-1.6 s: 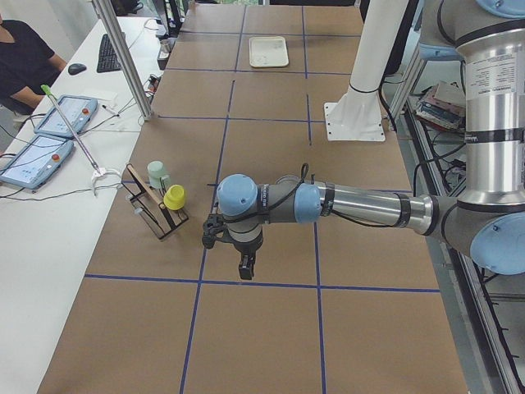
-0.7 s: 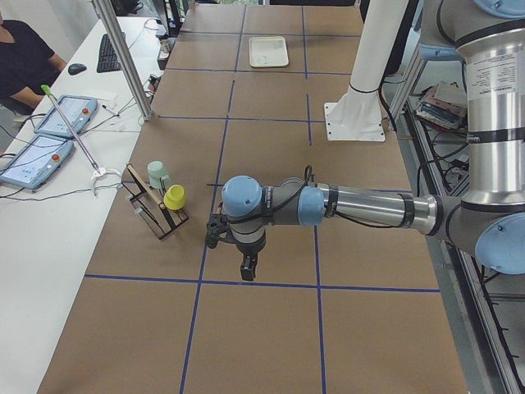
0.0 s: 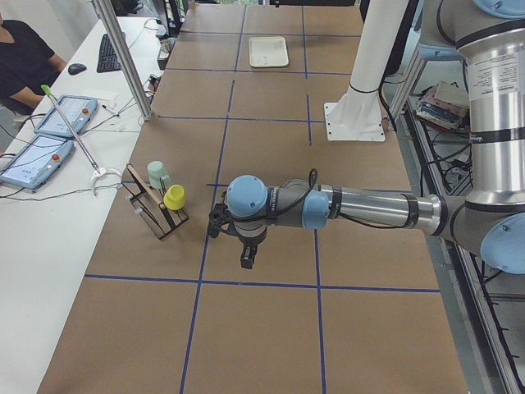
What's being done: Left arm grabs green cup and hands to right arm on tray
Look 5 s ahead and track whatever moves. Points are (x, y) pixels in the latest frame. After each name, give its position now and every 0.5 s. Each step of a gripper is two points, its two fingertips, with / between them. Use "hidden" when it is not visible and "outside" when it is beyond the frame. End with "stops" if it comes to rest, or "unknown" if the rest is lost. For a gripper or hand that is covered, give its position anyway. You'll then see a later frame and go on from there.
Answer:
robot's left gripper: (251, 262)/(258, 233) (230, 223)/(237, 198) (204, 179)/(211, 157) (169, 163)/(177, 144) (147, 157)/(154, 141) (148, 169)/(155, 155) (154, 175)/(160, 160) (154, 175)/(161, 161) (153, 175)/(160, 161) (153, 176)/(160, 163) (154, 177)/(159, 166)

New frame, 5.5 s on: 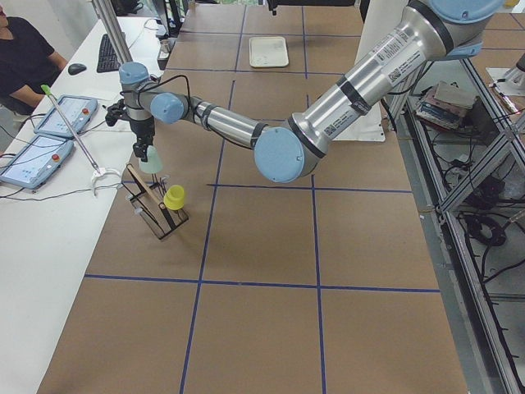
pale green cup: (149, 159) (183, 134) (216, 108) (237, 88) (259, 68) (279, 49) (287, 46) (290, 45) stops
robot's left gripper: (145, 160)/(151, 148) (157, 138)/(160, 126) (214, 113)/(212, 101) (247, 87)/(242, 73) (262, 70)/(255, 57) (280, 61)/(274, 49) (291, 58)/(284, 46) stops
robot's right gripper: (274, 16)/(271, 12) (269, 20)/(264, 16) (260, 38)/(256, 34) (259, 47)/(257, 47) (269, 34)/(268, 43) (283, 24)/(283, 42) (288, 20)/(287, 40) (290, 21)/(289, 41) (293, 24)/(292, 43) (293, 33)/(293, 39) (291, 35)/(291, 36)

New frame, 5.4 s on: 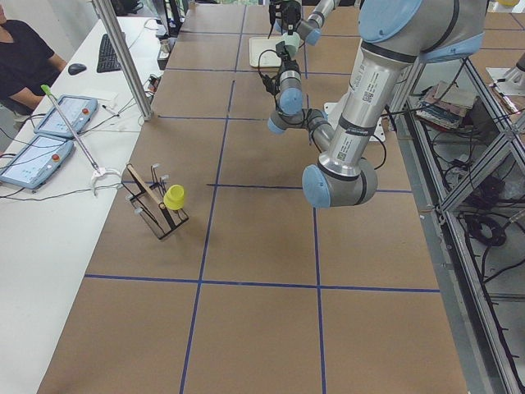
pale green cup: (291, 44) (289, 45) (276, 38) (262, 30) (263, 33) (265, 37) (266, 40) (267, 44) stops
robot's left gripper: (293, 60)/(283, 43) (281, 68)/(271, 51) (253, 114)/(247, 95) (234, 161)/(231, 140) (229, 195)/(229, 173) (225, 210)/(227, 188) (223, 211)/(225, 188) (222, 209)/(224, 186) (225, 215)/(226, 192) (216, 238)/(222, 214) (214, 254)/(223, 228)
robot's right gripper: (290, 35)/(290, 36) (289, 36)/(289, 37) (275, 34)/(275, 34) (261, 25)/(261, 25) (261, 31)/(261, 31) (265, 39)/(265, 39) (267, 44)/(267, 44) (267, 45)/(267, 44) (263, 34)/(263, 29) (262, 12)/(263, 7) (269, 2)/outside

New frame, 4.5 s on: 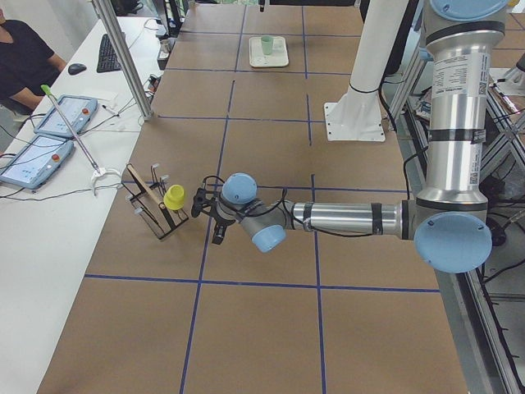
robot's left gripper: (216, 237)/(222, 213) (214, 254)/(223, 228) (228, 261)/(236, 233) (259, 270)/(262, 240) (268, 279)/(270, 249) (274, 279)/(275, 249) (275, 278)/(277, 248) (273, 276)/(276, 247) stops
robot's right gripper: (262, 13)/(262, 7) (269, 2)/outside (271, 1)/outside (271, 1)/outside (272, 1)/outside (275, 1)/outside (277, 2)/outside stops

